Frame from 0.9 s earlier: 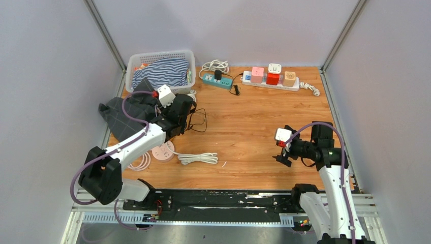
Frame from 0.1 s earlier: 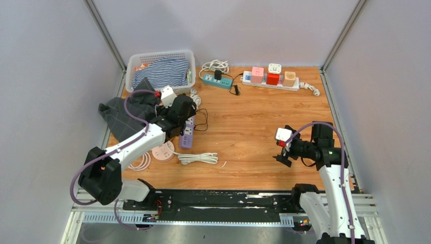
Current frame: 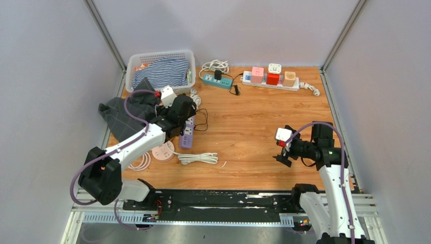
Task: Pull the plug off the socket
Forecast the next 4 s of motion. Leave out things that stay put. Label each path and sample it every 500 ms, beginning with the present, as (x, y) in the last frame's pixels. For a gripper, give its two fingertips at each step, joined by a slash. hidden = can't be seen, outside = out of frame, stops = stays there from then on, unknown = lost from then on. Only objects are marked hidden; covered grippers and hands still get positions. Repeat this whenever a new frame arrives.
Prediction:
robot's left gripper: (172, 115)/(188, 107) (188, 107)/(206, 105) (186, 97)/(204, 109) (168, 114)/(187, 126) stops
robot's right gripper: (273, 156)/(278, 137) (274, 155)/(280, 137) (273, 144)/(286, 126) (284, 132)/(303, 120) (289, 129)/(311, 121) stops

